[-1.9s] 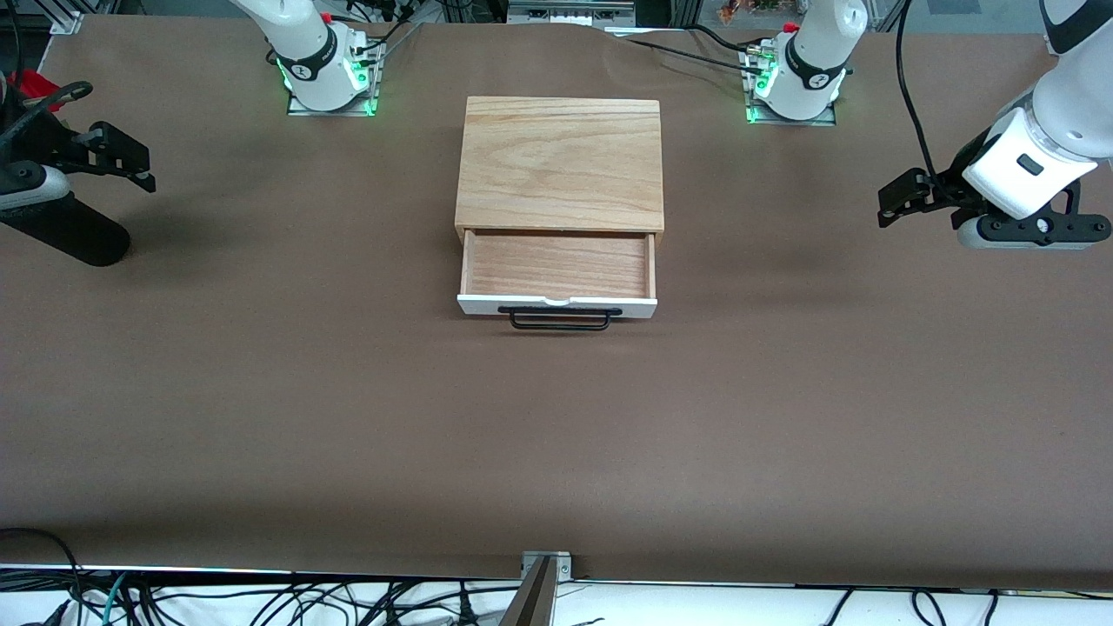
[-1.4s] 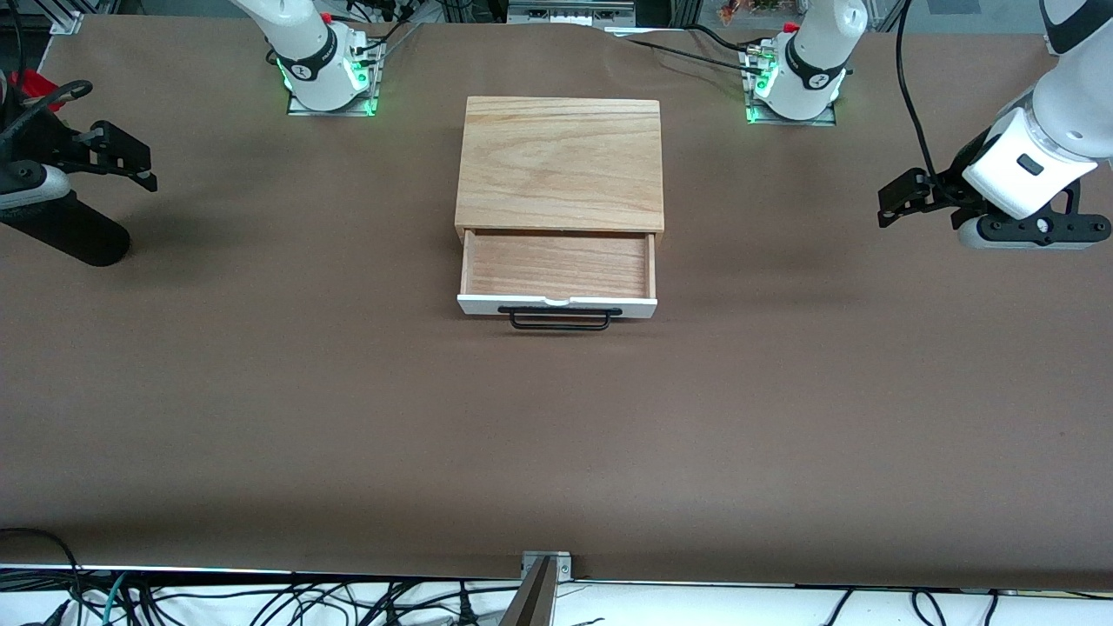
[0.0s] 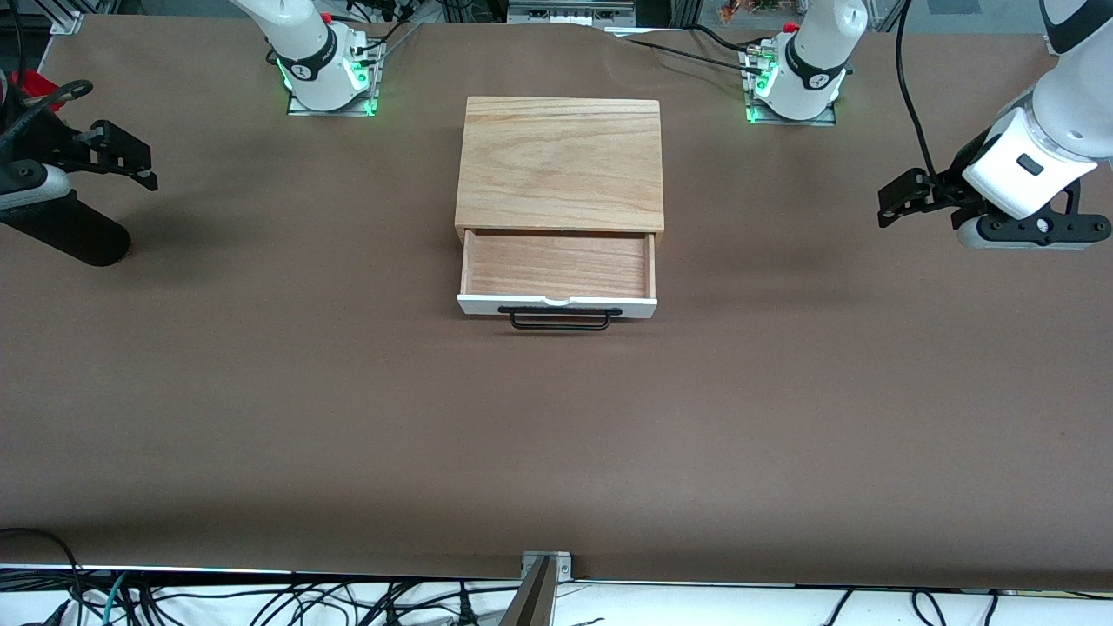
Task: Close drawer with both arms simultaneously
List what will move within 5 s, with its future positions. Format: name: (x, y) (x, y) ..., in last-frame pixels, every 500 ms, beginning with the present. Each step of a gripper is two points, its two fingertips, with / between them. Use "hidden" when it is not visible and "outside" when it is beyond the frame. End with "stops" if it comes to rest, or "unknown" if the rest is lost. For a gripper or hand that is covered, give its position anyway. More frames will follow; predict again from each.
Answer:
robot's left gripper: (880, 221)/(948, 222) (874, 221)/(941, 223) (827, 240)/(885, 247) (750, 267)/(798, 275) (664, 297)/(710, 307) (631, 308)/(673, 322) (611, 299)/(653, 314) (612, 302)/(652, 321) (608, 313)/(648, 331) (600, 307)/(640, 326) (598, 307)/(639, 325)
robot's right gripper: (79, 200)/(152, 185) (79, 200)/(151, 185) (108, 203)/(175, 186) (247, 260)/(292, 238) (336, 318)/(371, 301) (389, 354)/(421, 341) (431, 352)/(461, 339) (456, 343)/(486, 333) (475, 325)/(503, 315) (477, 318)/(505, 308) (479, 314)/(507, 305)

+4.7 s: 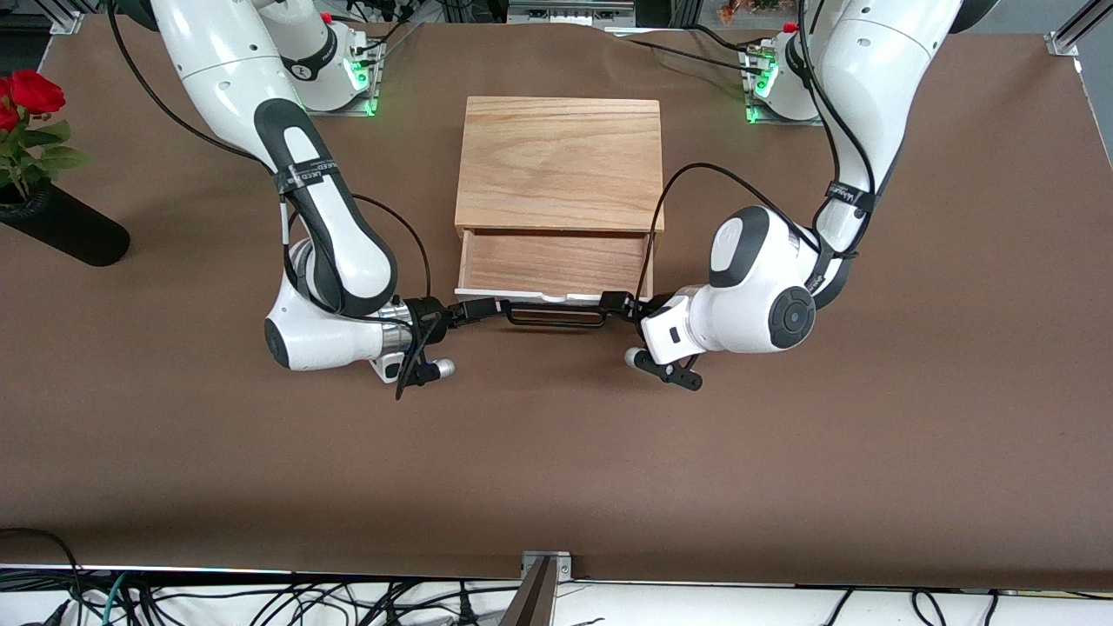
wooden drawer with white front: (556, 243) (556, 242) (556, 235) (558, 227) (559, 214) (559, 197) (560, 184) stops
robot's left gripper: (599, 307)/(639, 326) (598, 306)/(638, 325) (598, 300)/(638, 319) (597, 294)/(637, 312) (598, 280)/(637, 298) (597, 258)/(636, 277) (595, 242)/(634, 262) (595, 238)/(635, 258) (597, 239)/(637, 260) (656, 284)/(702, 307) (771, 296)/(830, 317)
robot's right gripper: (478, 316)/(507, 306) (479, 312)/(507, 304) (480, 305)/(509, 296) (481, 299)/(509, 290) (483, 286)/(512, 277) (487, 265)/(515, 256) (489, 253)/(518, 244) (490, 253)/(518, 243) (460, 288)/(487, 279) (347, 314)/(384, 297) (195, 268)/(254, 248)

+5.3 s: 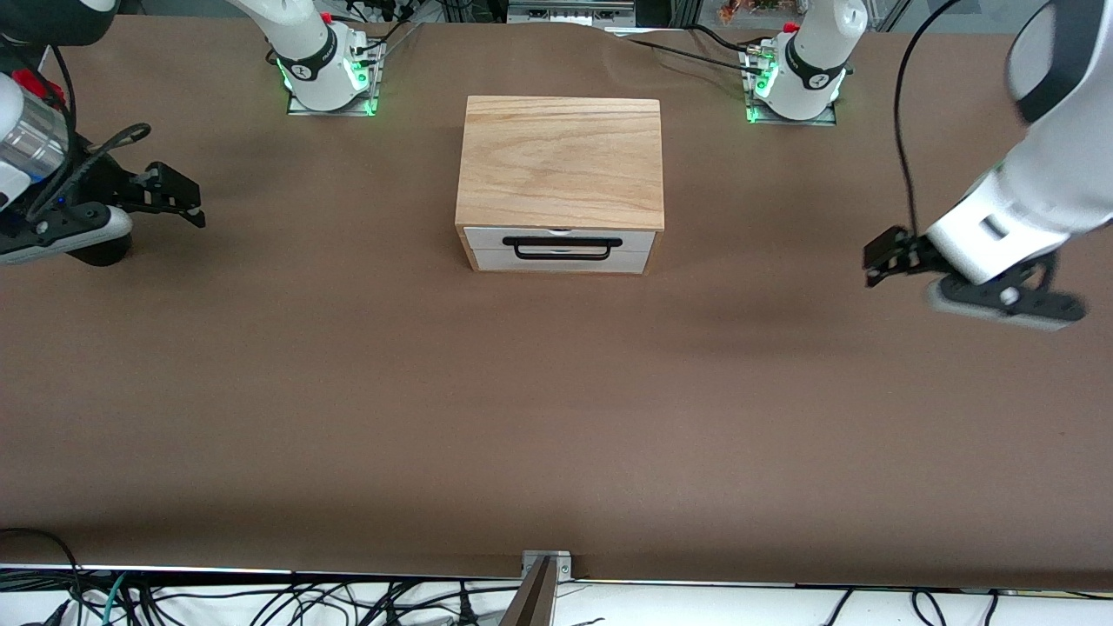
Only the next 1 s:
robot's left gripper: (870, 279)/(943, 291) (901, 214)/(975, 216) (897, 212)/(969, 214)

